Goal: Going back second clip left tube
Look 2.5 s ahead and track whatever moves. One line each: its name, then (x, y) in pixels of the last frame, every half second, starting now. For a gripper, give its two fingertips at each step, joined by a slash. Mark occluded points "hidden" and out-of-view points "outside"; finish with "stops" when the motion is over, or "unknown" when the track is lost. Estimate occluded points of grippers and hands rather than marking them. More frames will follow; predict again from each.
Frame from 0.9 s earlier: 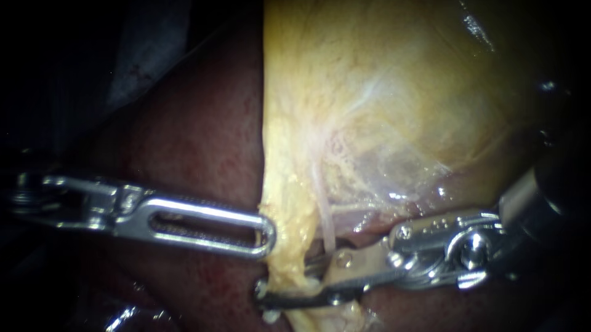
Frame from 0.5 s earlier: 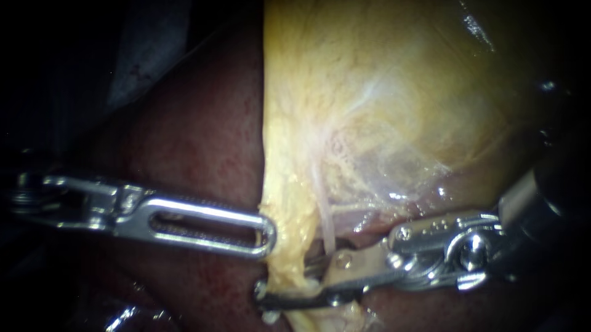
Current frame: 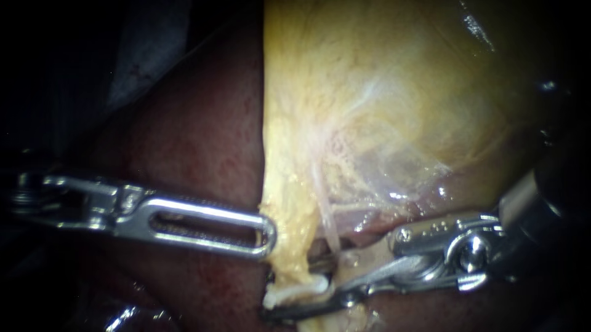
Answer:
white surgical clip: (295, 290) (296, 289) (298, 289) (300, 288) (312, 284) (318, 286)
yellow tissue tube: (292, 242) (292, 242) (295, 240) (297, 240) (317, 237) (327, 238)
left gripper: (274, 238)/(272, 234) (274, 238)/(272, 234) (279, 235)/(275, 231) (282, 233)/(278, 230) (310, 224)/(305, 222) (323, 223)/(318, 221)
right gripper: (264, 315)/(271, 276) (273, 315)/(280, 263) (367, 278)/(363, 220) (443, 233)/(435, 174) (454, 225)/(447, 166) (453, 225)/(447, 167)

